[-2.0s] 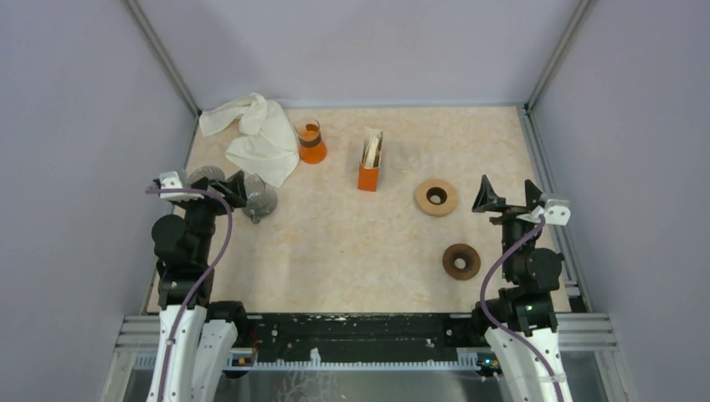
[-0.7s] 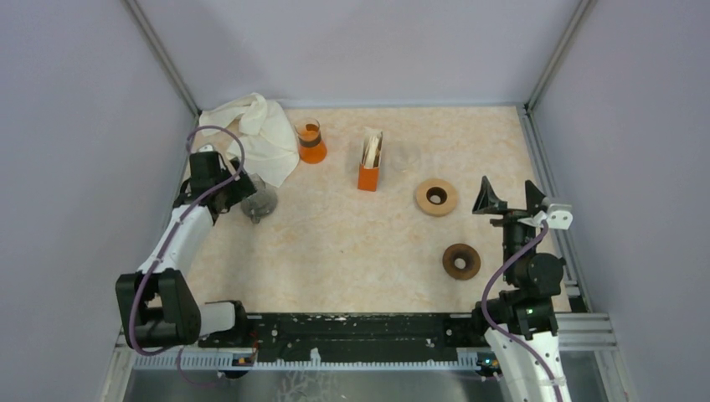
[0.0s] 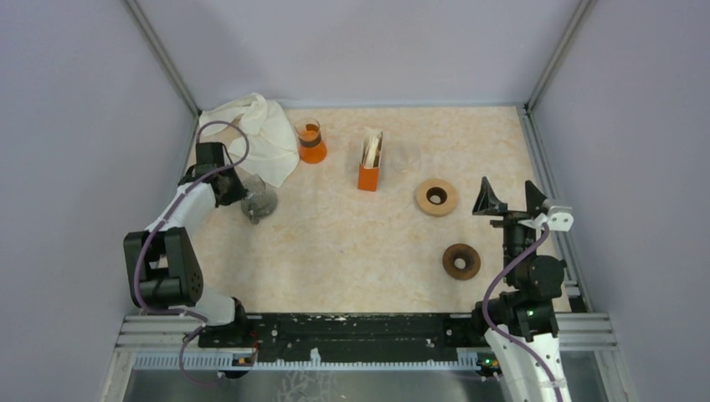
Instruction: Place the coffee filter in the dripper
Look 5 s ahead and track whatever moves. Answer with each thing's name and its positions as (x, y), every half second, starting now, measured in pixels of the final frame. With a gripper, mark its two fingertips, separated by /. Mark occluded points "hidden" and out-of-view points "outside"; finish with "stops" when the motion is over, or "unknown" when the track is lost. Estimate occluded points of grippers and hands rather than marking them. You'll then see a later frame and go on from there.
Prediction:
glass pitcher with handle: (260, 200) (265, 202) (309, 210) (335, 223) (351, 235) stops
robot's left gripper: (240, 197)/(245, 195) (248, 198)/(249, 198) (293, 200)/(294, 200) (327, 207)/(328, 208) (347, 221)/(348, 222) (349, 219)/(351, 222) (343, 202)/(355, 218) (308, 182)/(336, 199) (264, 178)/(298, 182) (256, 186)/(289, 189) (254, 188)/(286, 190)
robot's right gripper: (486, 176)/(527, 179) (484, 177)/(524, 180) (483, 177)/(524, 180) (482, 177)/(523, 179) (481, 177)/(522, 179) (479, 177)/(519, 179) (473, 177)/(513, 177) (462, 176)/(500, 176) (449, 180)/(483, 183) (446, 190)/(475, 194) (440, 194)/(461, 196)

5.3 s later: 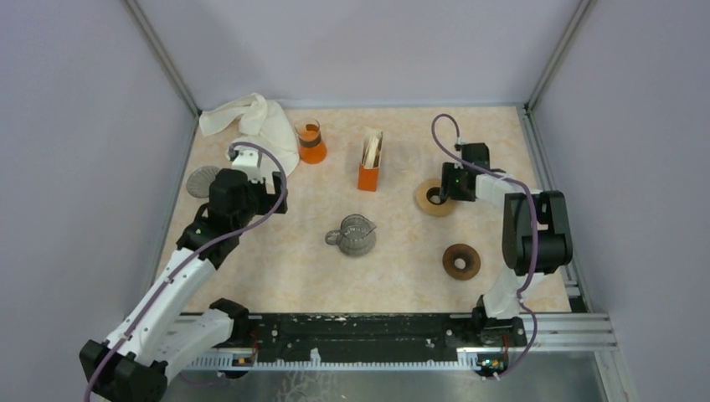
light wooden ring: (436, 197) (435, 198) (425, 199) (397, 205) (370, 214) (357, 225) stops
robot's left gripper: (252, 188)/(285, 190) (249, 188)/(282, 189) (243, 188)/(276, 187) (239, 189)/(272, 185) (238, 189)/(271, 185) (239, 189)/(271, 186) (239, 189)/(271, 186) (240, 190)/(272, 186) (241, 190)/(272, 187) (240, 190)/(272, 186) (221, 199)/(250, 186)
robot's right gripper: (441, 196)/(456, 197) (442, 197)/(454, 198) (434, 198)/(446, 197) (404, 199)/(416, 195) (371, 207)/(381, 200) (362, 219)/(371, 212) (361, 220)/(370, 213) (359, 217)/(369, 210) (359, 219)/(370, 210) (357, 218)/(374, 205) (377, 208)/(401, 193)

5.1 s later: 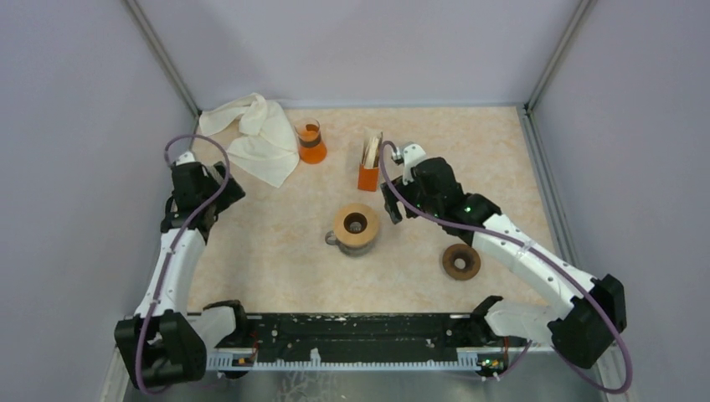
ribbed glass dripper: (205, 182) (205, 182) (205, 182) (208, 182) (214, 180) (242, 181) (279, 186) (311, 191) (339, 200) (351, 208) (353, 211)
robot's left gripper: (213, 204)/(239, 187) (194, 209)/(210, 184) (198, 209)/(202, 196) (201, 196)/(202, 194) (204, 191)/(204, 191) (228, 189)/(228, 189) (270, 190)/(270, 190) (299, 189)/(299, 189) (328, 201)/(328, 201) (339, 205)/(339, 205) (341, 208)/(341, 208)
robot's right gripper: (386, 206)/(412, 191) (392, 203)/(420, 188) (394, 202)/(422, 188) (393, 204)/(421, 189) (392, 205)/(419, 191) (387, 210)/(414, 195) (383, 210)/(411, 198) (375, 202)/(403, 194) (370, 201)/(397, 194) (368, 203)/(394, 196) (366, 206)/(388, 200)

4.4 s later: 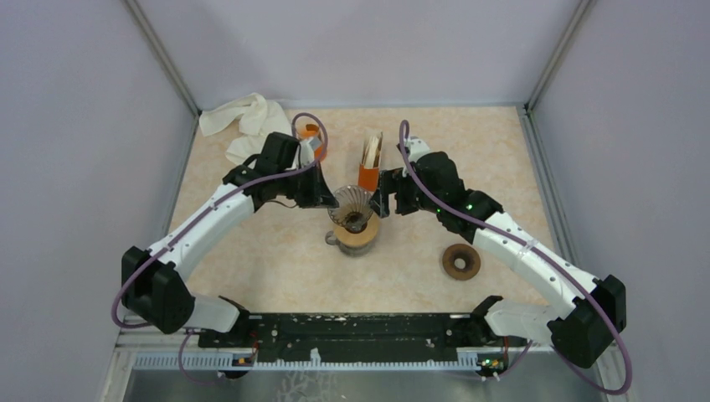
robot's left gripper: (338, 205)/(338, 205) (341, 207)/(341, 207) (342, 209)/(342, 209) (342, 211)/(342, 211) (342, 213)/(342, 213) (342, 215)/(342, 215) (342, 215)/(342, 215) (339, 215)/(343, 214) (329, 211)/(347, 208) (307, 186)/(333, 182) (277, 176)/(305, 174)
robot's right gripper: (369, 202)/(394, 195) (366, 206)/(389, 199) (363, 205)/(379, 201) (366, 213)/(376, 211) (367, 212)/(369, 212) (365, 215)/(368, 214) (365, 215)/(368, 214) (362, 216)/(370, 214) (359, 198)/(374, 194) (374, 173)/(390, 170) (375, 147)/(387, 146)

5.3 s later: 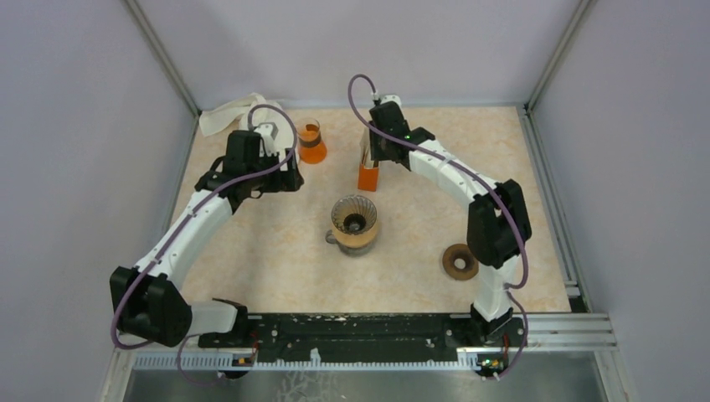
orange box of coffee filters: (371, 160) (376, 165) (382, 170) (410, 172) (444, 174) (448, 172) (459, 173) (461, 180) stops
robot's right gripper: (375, 152)/(384, 151) (379, 159)/(379, 158) (388, 166)/(389, 166) (435, 170)/(436, 170) (456, 172)/(457, 172) (462, 169)/(463, 169) (471, 170)/(472, 170) (468, 174)/(475, 174) (475, 169)/(484, 170) (476, 162)/(481, 162) (470, 163)/(474, 163)

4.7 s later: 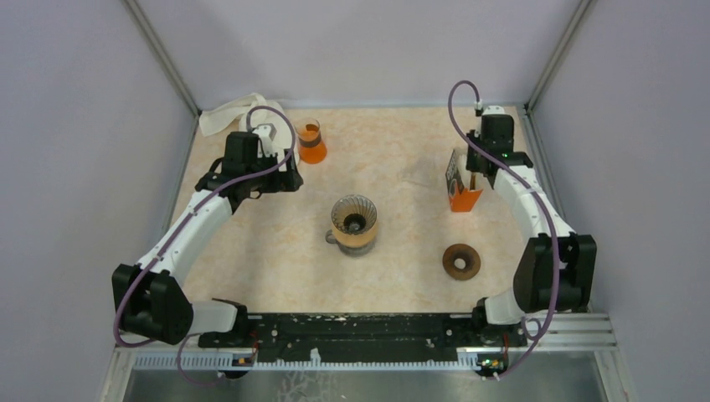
robot's right gripper: (472, 161)/(476, 161) (471, 167)/(474, 167) (470, 170)/(474, 170) (459, 170)/(464, 169) (468, 161)/(471, 161) (471, 161)/(472, 161) (472, 163)/(473, 163) (467, 164)/(470, 163) (466, 164)/(469, 164) (468, 162)/(468, 162) (474, 156)/(474, 156)

